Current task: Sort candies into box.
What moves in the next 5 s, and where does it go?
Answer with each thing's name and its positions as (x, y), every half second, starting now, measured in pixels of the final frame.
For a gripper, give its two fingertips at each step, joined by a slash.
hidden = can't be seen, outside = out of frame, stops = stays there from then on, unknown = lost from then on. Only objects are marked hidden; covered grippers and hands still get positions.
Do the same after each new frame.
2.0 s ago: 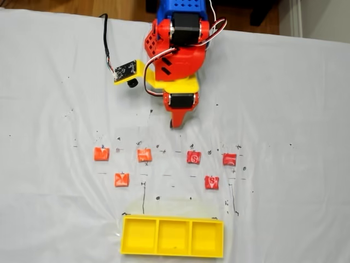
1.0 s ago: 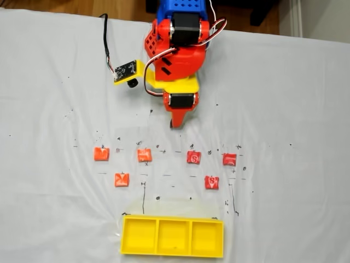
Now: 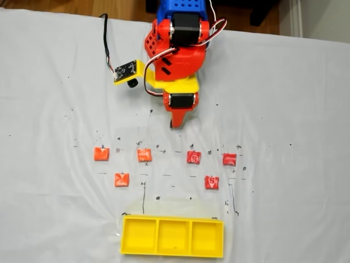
gripper: (181, 120)/(181, 120) (181, 120)/(181, 120) (181, 120)/(181, 120) (181, 120)/(181, 120) (181, 120)/(181, 120) (185, 109)/(185, 109) (209, 121)/(209, 121) (227, 134)/(227, 134) (236, 145)/(251, 142) (239, 151)/(272, 146) (245, 160)/(287, 153)

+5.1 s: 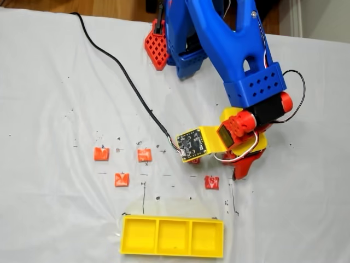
red wrapped candy: hidden hidden hidden hidden (224, 174) (213, 206) (207, 227) (204, 235) (202, 232) (200, 229) (199, 227)
gripper: (245, 160)/(288, 153) (247, 168)/(289, 161) (249, 170)/(286, 164) (249, 173)/(260, 171) (249, 185)/(261, 183) (226, 214)/(240, 214) (224, 242)/(238, 242) (220, 249)/(234, 249) (220, 247)/(233, 247) (223, 245)/(261, 245) (225, 240)/(227, 240)

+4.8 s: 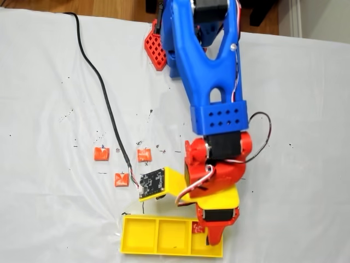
gripper: (223, 244)/(248, 244) (224, 207)/(224, 207) (226, 188)/(227, 188) (223, 190)/(252, 186) (222, 194)/(254, 190) (227, 195)/(249, 192) (228, 201)/(240, 200) (198, 230)/(212, 230) (186, 250)/(200, 250) (183, 243)/(196, 244) (183, 245)/(217, 245)

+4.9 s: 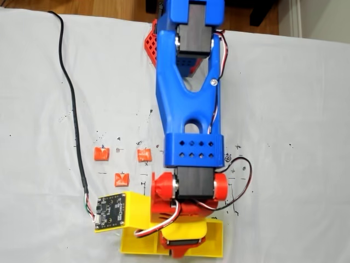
gripper: (183, 246)/(208, 246) (183, 242)/(221, 242) (190, 214)/(190, 214) (195, 169)/(212, 166) (202, 164)/(240, 155) (201, 167)/(243, 157) (204, 169)/(244, 159) (205, 171)/(214, 169) (187, 191)/(198, 189) (148, 239)/(160, 240) (146, 244)/(158, 245)

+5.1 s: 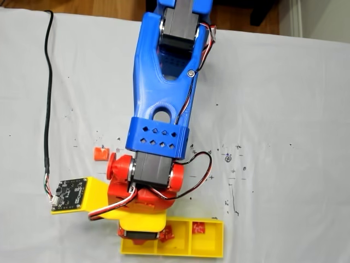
gripper: (146, 244)/(158, 245) (146, 245)/(174, 248) (147, 238)/(169, 240) (146, 188)/(146, 188) (151, 171)/(176, 168) (143, 166)/(179, 159) (142, 172)/(179, 163) (143, 172)/(178, 164) (145, 169)/(155, 167) (147, 188)/(159, 186) (177, 211)/(190, 211)

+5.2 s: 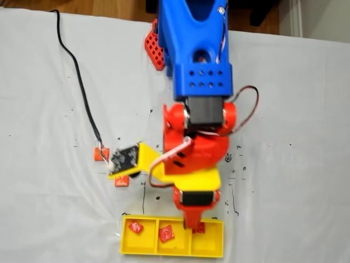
gripper: (195, 224)/(208, 224) (208, 233)/(221, 233) (213, 244)/(226, 244) (212, 243)/(260, 244) (203, 226)/(206, 226) (169, 190)/(169, 190) (120, 188)/(120, 187) (118, 182)/(142, 175) (118, 188)/(156, 177) (124, 190)/(158, 181) (127, 198)/(157, 192)

